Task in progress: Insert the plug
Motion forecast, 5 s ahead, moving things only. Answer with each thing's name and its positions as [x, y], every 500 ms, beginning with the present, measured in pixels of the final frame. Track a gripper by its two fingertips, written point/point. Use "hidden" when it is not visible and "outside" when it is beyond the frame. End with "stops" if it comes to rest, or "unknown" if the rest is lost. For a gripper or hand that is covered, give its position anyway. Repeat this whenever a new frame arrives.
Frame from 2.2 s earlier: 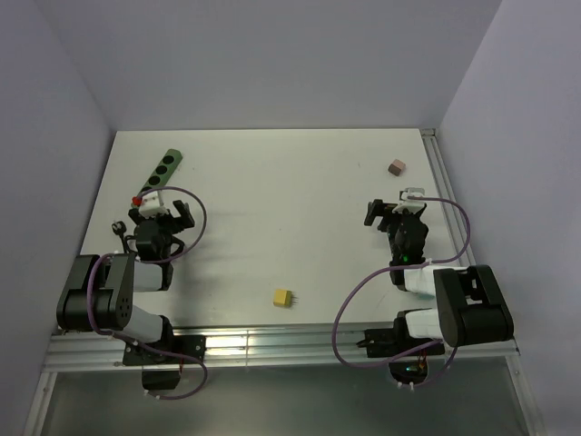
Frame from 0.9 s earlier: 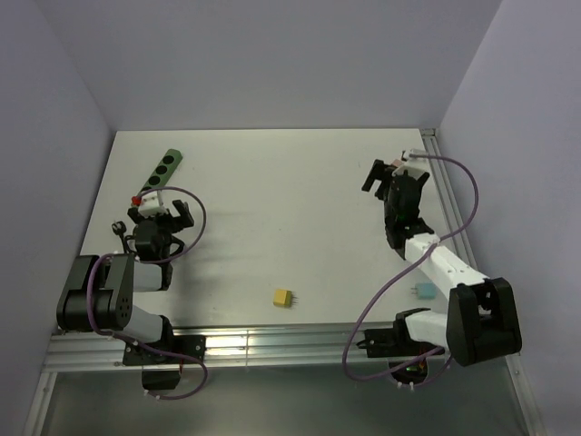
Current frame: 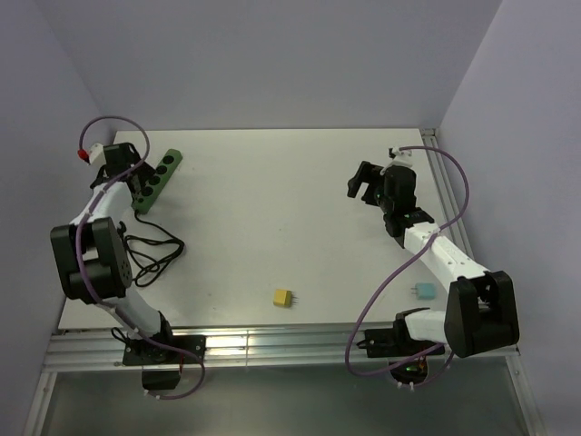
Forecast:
robot's left gripper: [125, 198]/[144, 175] [145, 214]/[148, 186] [160, 209]/[149, 183] [161, 196]/[147, 172] [153, 197]/[137, 175] [153, 200]/[139, 181] [144, 183]/[144, 183] [147, 198]/[145, 174] [144, 181]/[139, 158] [151, 188]/[143, 166] [154, 189]/[148, 173]
robot's right gripper: [350, 182]/[376, 188] [348, 182]/[374, 188] [344, 183]/[369, 188] [343, 182]/[369, 187] [337, 185]/[364, 189] [333, 187]/[361, 190] stops

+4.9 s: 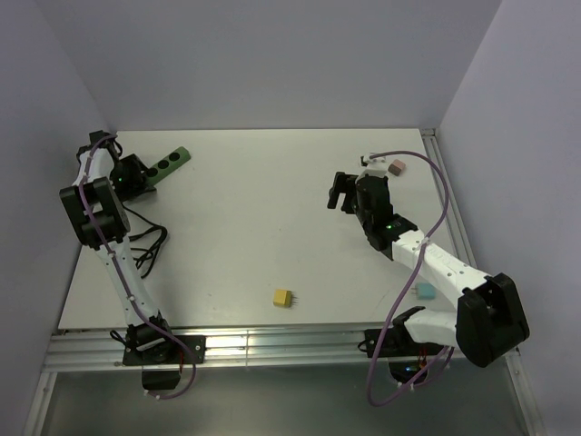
green power strip: [156, 173] [158, 172] [184, 188] [217, 208] [221, 218] [219, 230] [221, 238] [223, 243] stops
robot's left gripper: [155, 191]/[148, 173] [151, 186]/[147, 175] [171, 197]/[172, 184] [204, 216]/[209, 203] [207, 221]/[213, 209] [203, 229]/[214, 220] [207, 234]/[217, 225] [202, 257]/[223, 235] [205, 238]/[222, 221] [206, 241]/[221, 230] [213, 248]/[229, 239]
robot's right gripper: [331, 190]/[359, 192] [332, 190]/[360, 192] [329, 187]/[357, 189] [300, 233]/[327, 225] [290, 268]/[314, 255] [275, 289]/[297, 270] [274, 297]/[295, 279] [271, 298]/[294, 283] [274, 292]/[300, 284] [276, 296]/[296, 296] [266, 294]/[284, 296]

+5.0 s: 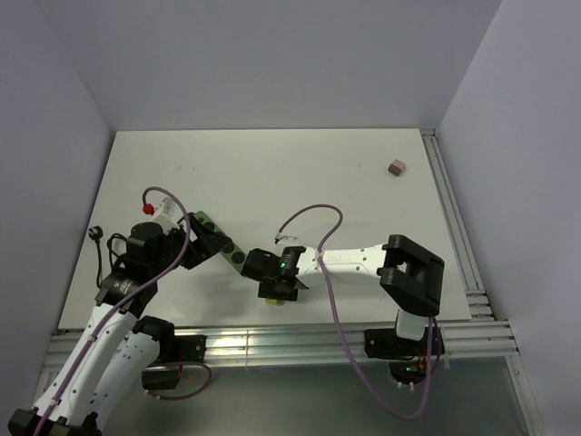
yellow plug: [275, 296] [276, 295] [277, 296] [277, 296] [277, 296] [277, 296] [278, 294] [295, 271] [298, 263] [305, 259] [313, 257]
robot's left gripper: [213, 249]/[230, 239] [228, 263]/[247, 255] [264, 288]/[286, 293] [271, 279]/[296, 278] [261, 291]/[283, 287] [266, 294]/[283, 292] [270, 293]/[284, 291] [290, 268]/[303, 261] [293, 263]/[305, 254] [292, 261]/[310, 248] [265, 257]/[287, 247]
robot's right gripper: [267, 294]/[284, 296] [276, 284]/[307, 284] [307, 282]/[334, 280] [314, 285]/[339, 281] [313, 287]/[338, 283] [312, 290]/[337, 287] [308, 292]/[332, 289] [298, 279]/[313, 276] [299, 265]/[312, 263] [302, 261]/[309, 260] [316, 263]/[322, 261]

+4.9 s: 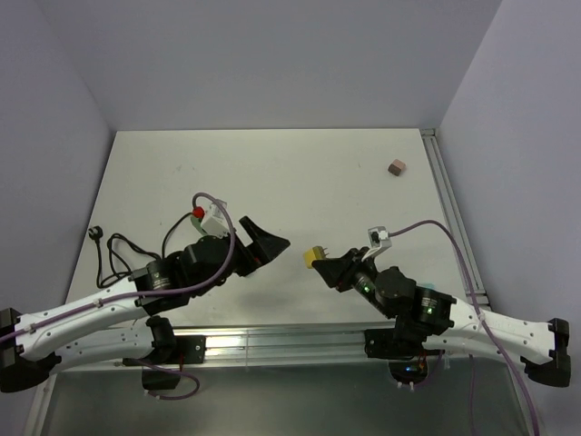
yellow plug: [314, 257] [310, 256] [310, 252] [311, 248] [317, 243] [319, 241] [308, 236] [271, 216] hidden hidden hidden
robot's left gripper: [266, 253]/[288, 241] [280, 265]/[293, 248] [301, 270]/[304, 243] [311, 259]/[310, 238] [316, 250]/[315, 234] [324, 247]/[322, 228] [317, 240]/[314, 226] [265, 216]/[276, 209] [233, 226]/[248, 231] [229, 238]/[241, 247] [231, 244]/[241, 254]
robot's right gripper: [314, 261]/[320, 260] [310, 262]/[315, 257] [309, 258]/[313, 251] [311, 254]/[315, 247] [314, 251]/[318, 244] [315, 249]/[320, 241] [308, 252]/[319, 238] [323, 255]/[343, 249] [326, 257]/[348, 253] stops

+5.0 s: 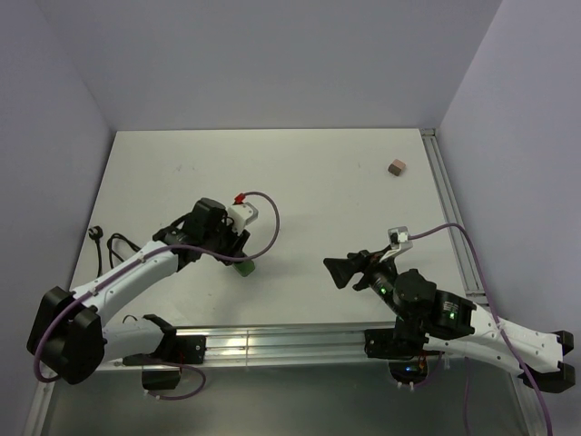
robot's left gripper: [231, 244]/[241, 254] [231, 247]/[240, 257] [233, 246]/[242, 256] [234, 246]/[243, 256] [232, 244]/[241, 255] [233, 247]/[242, 257] [236, 247]/[244, 257] [236, 247]/[244, 257] [234, 232]/[243, 243] [272, 253]/[277, 267] [290, 266]/[294, 282]
robot's right gripper: [324, 259]/[346, 254] [322, 259]/[344, 255] [321, 260]/[343, 255] [321, 259]/[343, 255] [319, 261]/[341, 256] [317, 261]/[339, 256] [316, 261]/[337, 256] [316, 260]/[337, 256] [312, 264]/[336, 260] [292, 250]/[312, 246] [282, 264]/[299, 259]

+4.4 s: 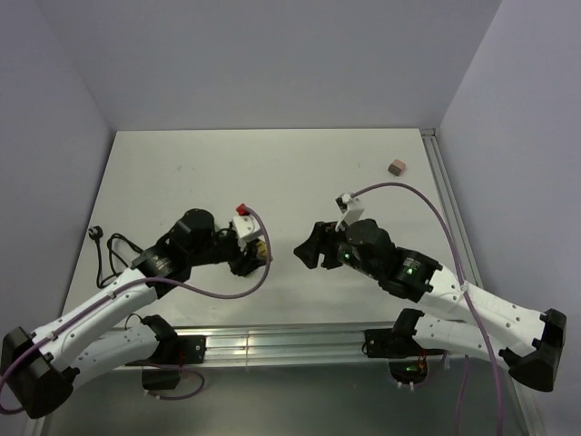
yellow plug: [261, 252] hidden hidden hidden hidden hidden [284, 261] [286, 251] [270, 246] [249, 246] [241, 248]
robot's left gripper: [264, 245]/[270, 259] [289, 267]/[293, 283] [291, 264]/[295, 280] [292, 265]/[296, 281] [287, 264]/[292, 279] [272, 254]/[283, 273] [270, 249]/[285, 282] [223, 200]/[253, 203] [181, 203]/[197, 194] [180, 208]/[180, 208] [190, 210]/[190, 210]
robot's right gripper: [294, 250]/[314, 246] [281, 260]/[298, 255] [286, 270]/[301, 265] [282, 273]/[296, 268] [284, 269]/[290, 268] [280, 262]/[287, 261] [284, 255]/[291, 254] [288, 251]/[295, 249] [265, 245]/[272, 242] [241, 247]/[248, 242] [233, 246]/[240, 240]

